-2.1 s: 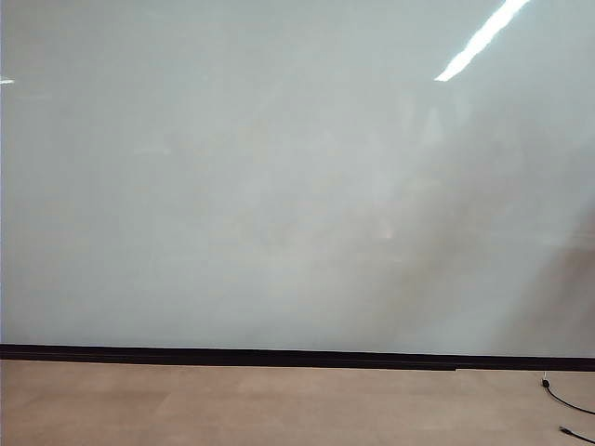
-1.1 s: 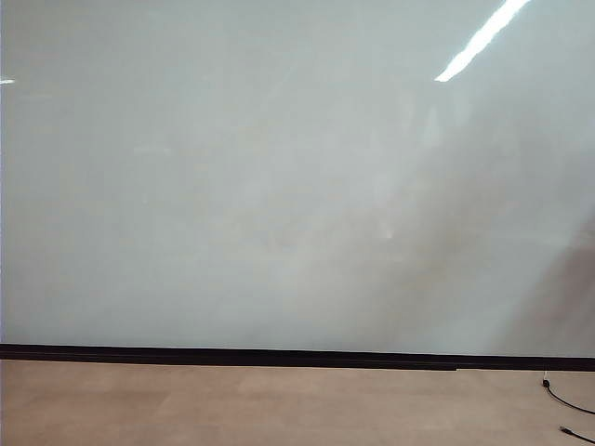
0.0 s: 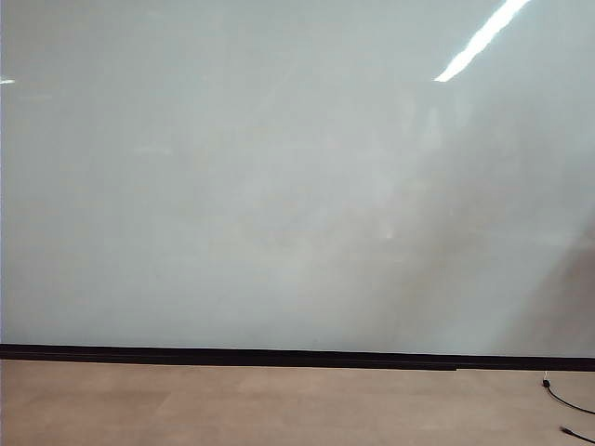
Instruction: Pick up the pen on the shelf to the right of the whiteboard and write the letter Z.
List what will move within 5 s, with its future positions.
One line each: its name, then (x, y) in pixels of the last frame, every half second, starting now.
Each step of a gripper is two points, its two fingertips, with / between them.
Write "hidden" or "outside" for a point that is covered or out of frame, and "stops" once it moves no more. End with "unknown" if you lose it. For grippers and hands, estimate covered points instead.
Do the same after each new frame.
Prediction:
white marker pen with black tip: hidden hidden hidden hidden hidden hidden hidden (302, 62) (270, 33) (258, 32) (260, 33)
robot's right gripper: outside outside outside outside outside outside (406, 103)/(412, 103) (302, 49)/(307, 50) (276, 22)/(281, 23) (261, 22)/(266, 24) (269, 25)/(274, 27)

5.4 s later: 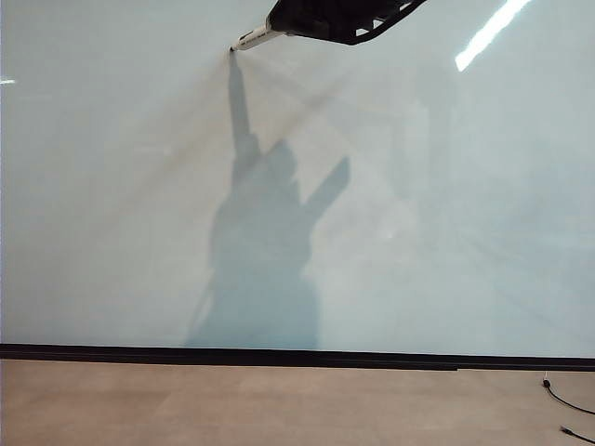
white marker pen with black tip: (262, 34) (284, 29) (310, 28) (325, 28) (326, 20) (246, 12) (248, 79) (252, 116) (283, 82) (313, 48) (316, 24)
robot's right gripper: (272, 25)/(277, 27) (297, 18)/(302, 19) (323, 16)/(329, 16) (341, 14)/(346, 15) (361, 9)/(367, 9) outside/(260, 1) (240, 105)/(245, 104) (257, 104)/(262, 103) (292, 63)/(297, 62) (318, 30)/(323, 29) (339, 4)/(345, 3)

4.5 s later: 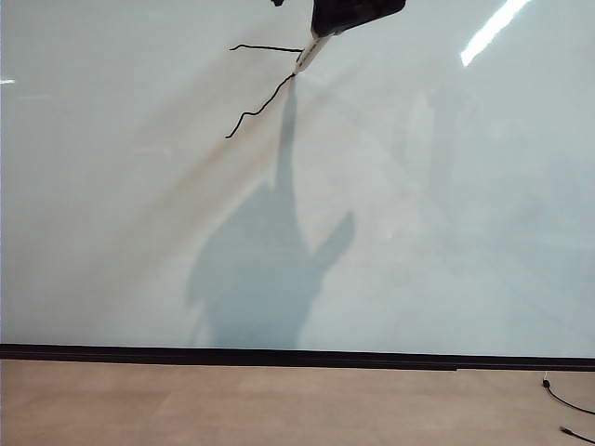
white marker pen with black tip: (312, 49) (318, 25) (273, 5) (221, 53) (222, 92) (252, 120) (259, 131) (258, 128) (261, 127) (283, 129) (331, 128)
robot's right gripper: (317, 32)/(322, 30) (339, 5)/(344, 4) outside (189, 42)/(196, 42) (226, 83)/(232, 84) (260, 112)/(265, 113) (266, 121)/(271, 122) (265, 122)/(270, 123) (270, 123)/(275, 124) (289, 125)/(294, 125) (335, 122)/(341, 122)

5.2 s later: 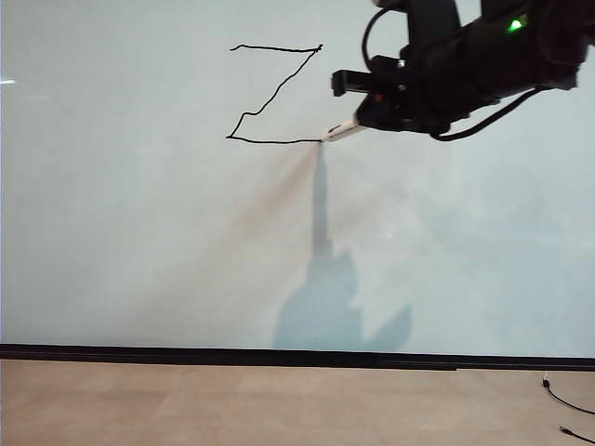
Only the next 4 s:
white marker pen with black tip: (351, 127) (346, 79) (392, 0) (473, 44) (551, 88) (548, 144) hidden hidden hidden
robot's right gripper: (357, 120)/(363, 120) (354, 73)/(360, 74) outside outside outside (591, 126)/outside outside outside outside

